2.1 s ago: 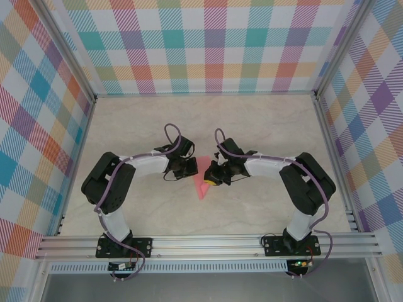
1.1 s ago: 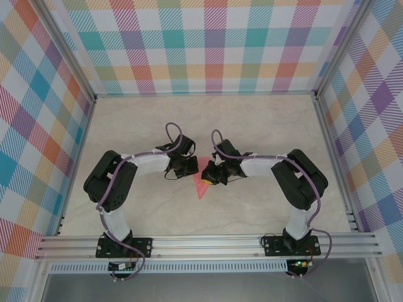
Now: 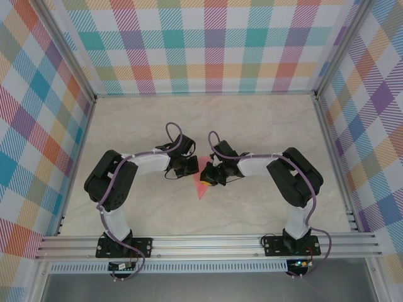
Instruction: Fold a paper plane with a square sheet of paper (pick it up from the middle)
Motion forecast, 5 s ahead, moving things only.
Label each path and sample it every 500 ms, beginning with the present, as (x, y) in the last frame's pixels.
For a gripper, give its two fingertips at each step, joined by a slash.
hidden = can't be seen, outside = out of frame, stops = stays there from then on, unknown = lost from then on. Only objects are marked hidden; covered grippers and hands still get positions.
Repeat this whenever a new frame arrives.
robot's left gripper: (195, 171)/(196, 171) (195, 171)/(196, 171) (195, 171)/(196, 171) (193, 166)/(194, 166) (183, 167)/(184, 166) (189, 171)/(190, 171) (196, 178)/(196, 178) stops
robot's right gripper: (200, 182)/(201, 182) (200, 182)/(201, 182) (199, 181)/(200, 182) (197, 180)/(201, 182) (195, 179)/(200, 182) (199, 181)/(200, 182) (200, 182)/(200, 182) (200, 181)/(200, 182) (202, 187)/(202, 187) (199, 193)/(199, 193) (199, 195)/(199, 196)

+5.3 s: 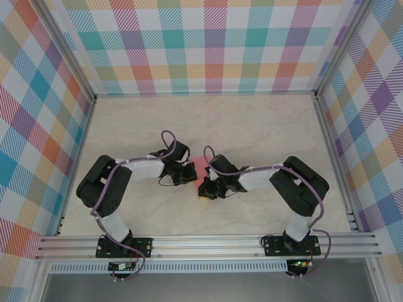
robot's right gripper: (198, 196)/(199, 196) (198, 197)/(199, 197) (203, 185)/(204, 186) (204, 184)/(205, 184) (208, 178)/(208, 178) (205, 176)/(206, 176) (209, 178)/(209, 178) (214, 172)/(215, 172) (208, 176)/(209, 176) (219, 174)/(220, 175) (208, 179)/(209, 180)

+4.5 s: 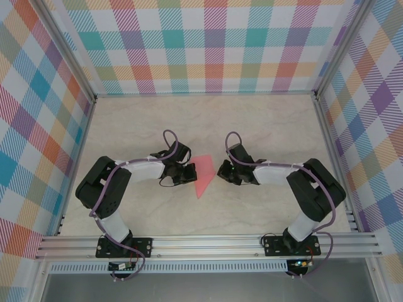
robot's left gripper: (195, 179)/(195, 179) (194, 179)/(194, 179) (189, 180)/(191, 179) (192, 189)/(192, 189) stops
robot's right gripper: (219, 174)/(220, 175) (208, 179)/(209, 180) (204, 182)/(205, 182) (203, 182)/(204, 183) (201, 181)/(202, 181) (197, 185)/(198, 185) (197, 186)/(198, 186) (195, 188)/(196, 188) (198, 187)/(198, 187) (204, 179)/(204, 179) (197, 186)/(197, 186)

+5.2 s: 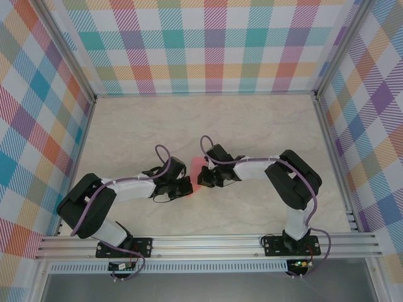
robot's right gripper: (199, 183)/(199, 183) (209, 177)/(209, 177) (207, 174)/(208, 174) (204, 180)/(204, 181) (213, 175)/(214, 175) (201, 182)/(201, 182) stops

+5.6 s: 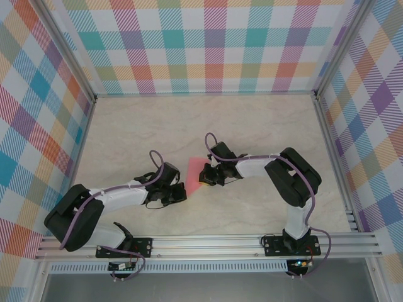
pink folded paper: (198, 174) (198, 174) (198, 173) (199, 172) (201, 169) (203, 165) (207, 165) (211, 166) (215, 168) (216, 169) (216, 171)
robot's left gripper: (185, 198)/(185, 198) (180, 193)/(181, 193) (186, 184)/(188, 184) (187, 181)/(187, 181) (187, 181)/(187, 181) (184, 180)/(186, 180) (173, 169)/(185, 167) (168, 166)/(184, 165) (185, 169)/(198, 172) (199, 171)/(208, 178) (205, 174)/(210, 180)
robot's right gripper: (200, 182)/(201, 182) (199, 177)/(203, 179) (207, 169)/(214, 172) (205, 174)/(212, 177) (202, 177)/(206, 180) (204, 177)/(205, 178) (212, 166)/(212, 166) (214, 152)/(214, 152) (215, 164)/(215, 164) (215, 167)/(215, 167) (215, 169)/(216, 169)

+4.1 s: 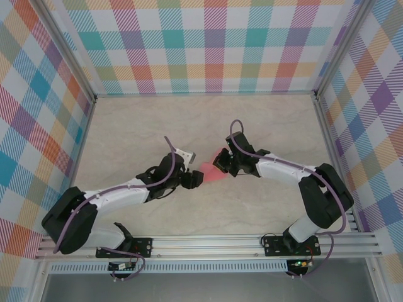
pink folded paper: (216, 168) (216, 170) (217, 171) (220, 176) stops
robot's left gripper: (189, 170)/(202, 175) (201, 170)/(209, 178) (207, 175)/(210, 179) (211, 182)/(211, 183) (216, 182)/(216, 182) (216, 182)/(216, 182) (216, 182)/(216, 182) (214, 183)/(217, 184) (205, 183)/(211, 182) (202, 177)/(206, 176) (209, 175)/(213, 174)
robot's right gripper: (214, 165)/(214, 165) (215, 167)/(216, 168) (215, 169)/(216, 169) (216, 166)/(224, 173) (221, 173)/(229, 177) (222, 174)/(228, 178) (218, 173)/(225, 177) stops

